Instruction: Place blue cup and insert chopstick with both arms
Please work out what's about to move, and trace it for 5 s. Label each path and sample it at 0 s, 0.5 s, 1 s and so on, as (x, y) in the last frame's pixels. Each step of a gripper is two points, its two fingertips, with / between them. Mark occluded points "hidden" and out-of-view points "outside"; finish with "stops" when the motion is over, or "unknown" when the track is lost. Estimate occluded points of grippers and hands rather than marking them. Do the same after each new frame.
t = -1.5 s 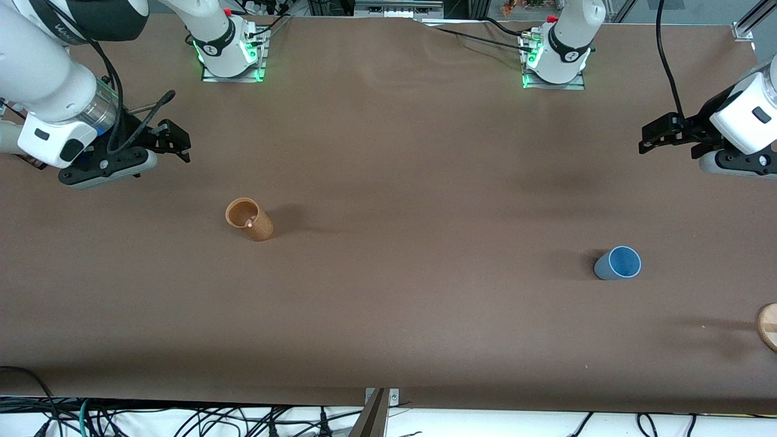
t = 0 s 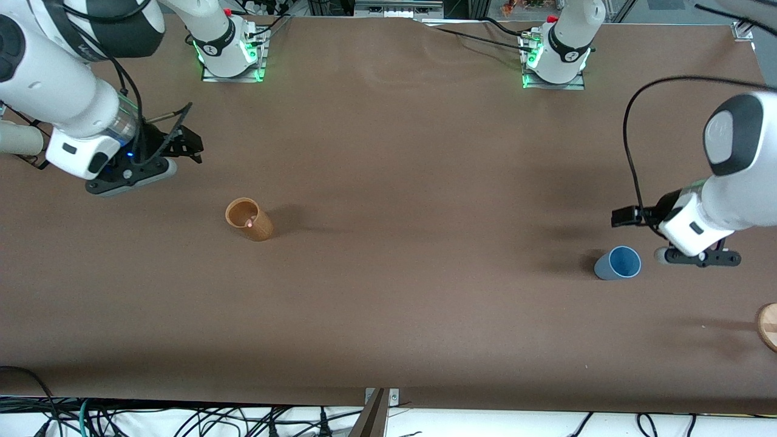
blue cup: (618, 263) hidden hidden hidden (618, 263) (617, 264) (589, 264) (514, 248) (439, 231) (413, 226) (410, 227)
robot's left gripper: (613, 223)/(654, 225) (598, 259)/(636, 261) (591, 270)/(628, 272) (585, 266)/(620, 268) (590, 264)/(611, 265) (602, 261)/(604, 261) (574, 264)/(576, 264) (460, 238)/(462, 238) (406, 227)/(408, 227) (398, 223)/(400, 223) (385, 217)/(411, 221)
robot's right gripper: (155, 174)/(198, 161) (207, 201)/(245, 185) (237, 228)/(272, 210) (244, 230)/(273, 213) (247, 229)/(263, 219) (251, 227)/(254, 225) (229, 212)/(232, 210) (210, 192)/(214, 189) (216, 191)/(219, 189) (218, 191)/(222, 188) (227, 191)/(230, 189)

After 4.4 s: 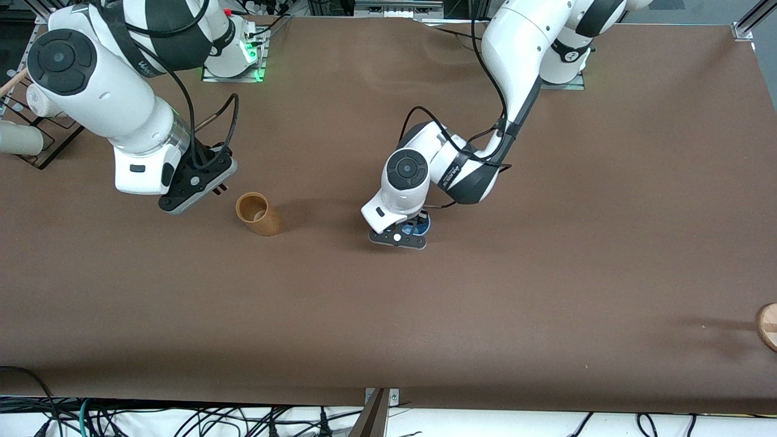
pink chopstick: hidden hidden hidden hidden hidden (412, 204) (412, 216) (414, 227) (416, 238) stops
robot's left gripper: (397, 222)/(399, 222) (388, 222)/(408, 225) (395, 202)/(433, 205) (543, 219)/(588, 222) (678, 202)/(726, 205) (673, 157)/(721, 162) (664, 156)/(711, 161) stops
robot's right gripper: (218, 191)/(221, 188) (223, 191)/(226, 189) (251, 186)/(255, 183) (336, 185)/(339, 183) (404, 189)/(407, 187) (415, 197)/(419, 195) (412, 209)/(415, 207) (415, 215)/(420, 212) (399, 217)/(424, 204) (313, 205)/(356, 193) (225, 182)/(268, 167)

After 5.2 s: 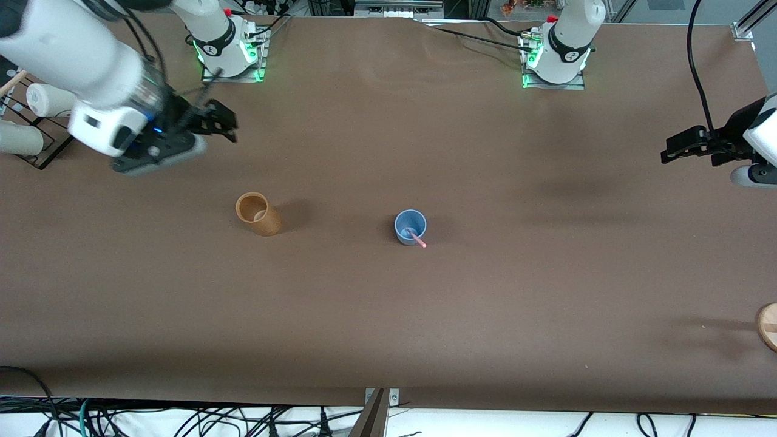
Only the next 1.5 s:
robot's right gripper: (188, 155)/(232, 140) (138, 143)/(183, 128) (135, 143)/(181, 128) (128, 144)/(174, 130)

